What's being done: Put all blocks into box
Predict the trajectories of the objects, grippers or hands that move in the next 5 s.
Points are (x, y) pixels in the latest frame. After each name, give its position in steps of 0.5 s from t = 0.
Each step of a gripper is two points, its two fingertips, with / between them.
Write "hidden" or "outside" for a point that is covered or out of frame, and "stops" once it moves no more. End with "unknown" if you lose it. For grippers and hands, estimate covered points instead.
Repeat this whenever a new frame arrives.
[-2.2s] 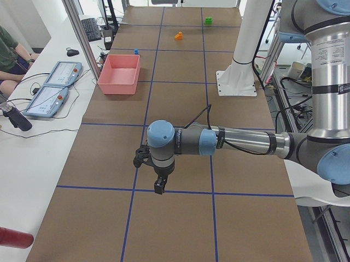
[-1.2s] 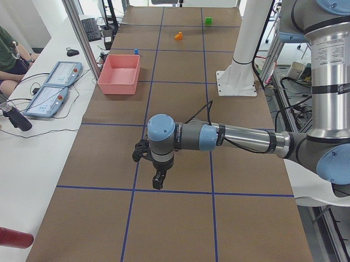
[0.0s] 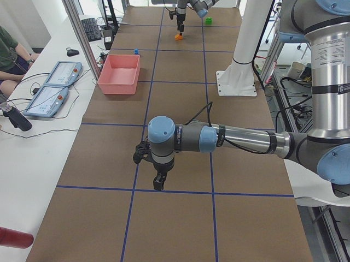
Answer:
orange block: (178, 36) (178, 36) (177, 35) (172, 34) (157, 34) (143, 37) (131, 46) (122, 55) (125, 62) (129, 69) (130, 71)
robot's left gripper: (161, 188)/(169, 169) (162, 188)/(170, 170) (162, 188)/(170, 170) (162, 188)/(170, 169) (162, 187)/(169, 169) (161, 187)/(169, 169) (161, 187)/(169, 169) (160, 187)/(168, 169) (160, 187)/(168, 168) (156, 183)/(165, 165) (147, 168)/(156, 151)
robot's right gripper: (181, 35)/(179, 30) (181, 37)/(179, 33) (180, 36)/(180, 34) (175, 34)/(174, 32) (161, 33)/(160, 31) (142, 37)/(142, 34) (126, 45)/(127, 42) (124, 56)/(125, 53) (127, 61)/(127, 58) (126, 62)/(128, 55) (123, 53)/(126, 47)

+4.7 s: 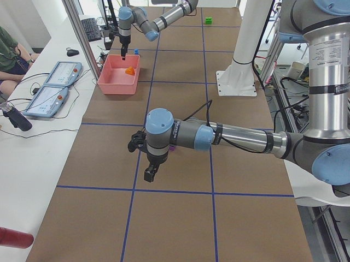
purple block: (168, 145) (168, 145) (168, 145) (168, 145) (168, 145) (166, 139) (163, 132) (154, 113) (142, 93) (130, 82) (117, 71)
robot's left gripper: (151, 179)/(161, 162) (147, 162)/(156, 146) (157, 146)/(165, 132) (163, 145)/(171, 134) (165, 149)/(174, 138) (168, 149)/(173, 143) (168, 141)/(171, 136) (159, 115)/(161, 110) (147, 95)/(147, 91) (131, 80)/(131, 76) (122, 73)/(122, 69)
robot's right gripper: (124, 60)/(126, 53) (125, 49)/(128, 43) (138, 39)/(139, 34) (157, 32)/(156, 27) (162, 30)/(162, 25) stops

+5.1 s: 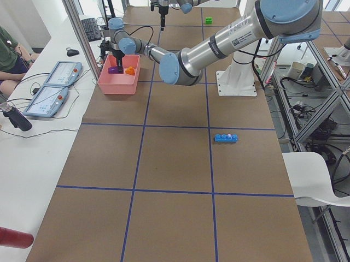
purple block: (115, 70) (119, 77) (122, 83) stops
small blue block: hidden hidden hidden hidden (136, 52) (136, 52) (136, 52) (132, 49) (128, 46) (123, 43) (124, 57)
robot's left gripper: (121, 73)/(121, 69) (122, 73)/(122, 68) (127, 73)/(128, 64) (139, 88)/(142, 78) (151, 103)/(155, 92) stops
robot's right gripper: (163, 31)/(162, 25) (163, 31)/(162, 26) (161, 33)/(160, 27) (149, 39)/(149, 34) (139, 48)/(139, 42) (137, 55)/(136, 49) (137, 57)/(137, 50) (136, 55)/(136, 52) (132, 49)/(132, 47) (122, 44)/(123, 43) (119, 56)/(121, 54)

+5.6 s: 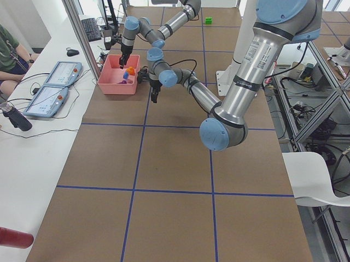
long blue block: hidden hidden (226, 138) (226, 138) (226, 138) (226, 138) (226, 138) (226, 138) (226, 138) (226, 139) (217, 128)
robot's left gripper: (155, 102)/(159, 92) (156, 102)/(160, 92) (164, 106)/(167, 95) (181, 116)/(183, 105) (202, 126)/(202, 116) (215, 132)/(215, 122) (221, 137)/(222, 127) (223, 140)/(223, 130) (224, 140)/(225, 134) (225, 141)/(225, 136) (224, 135)/(225, 131)
robot's right gripper: (122, 68)/(125, 65) (121, 69)/(126, 63) (122, 61)/(126, 55) (137, 47)/(140, 41) (159, 33)/(160, 27) (176, 19)/(175, 14) (180, 14)/(179, 9) (182, 11)/(180, 6) stops

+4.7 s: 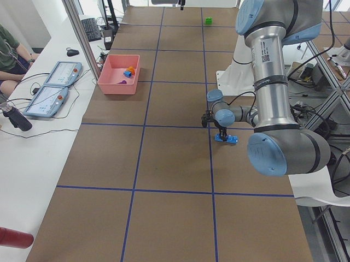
long blue block: (226, 139) (213, 124) (200, 109) (181, 91) (157, 71) (139, 61) (129, 69) (123, 75) (120, 77) stops
robot's left gripper: (225, 141)/(225, 136) (223, 130)/(224, 126) (202, 112)/(203, 108) (181, 92)/(181, 88) (159, 72)/(159, 68) (134, 60)/(133, 57) (123, 65)/(122, 61) (127, 65)/(125, 57) (140, 73)/(139, 63) (158, 100)/(160, 89) (162, 117)/(168, 105)
robot's right gripper: (182, 10)/(180, 5) (182, 10)/(180, 5) (183, 9)/(180, 4) (185, 7)/(182, 2) (186, 7)/(183, 3) (186, 11)/(183, 7) (188, 11)/(186, 6) (188, 12)/(187, 7) (192, 16)/(191, 11) (200, 15)/(199, 10) (204, 19)/(203, 13)

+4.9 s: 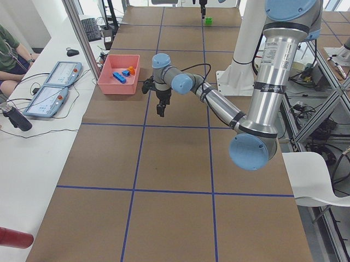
green block: (208, 21) (208, 21) (208, 21) (208, 22) (208, 22) (206, 23) (191, 22) (177, 22) (162, 22) (146, 28) (136, 34)
robot's right gripper: (204, 18)/(202, 13) (207, 20)/(206, 15) (208, 21)/(207, 16) (209, 22)/(208, 17) (209, 22)/(209, 20) (207, 23)/(207, 21) (200, 23)/(200, 21) (181, 22)/(181, 21) (162, 22)/(162, 21) (145, 28)/(146, 26) (130, 42)/(131, 40)

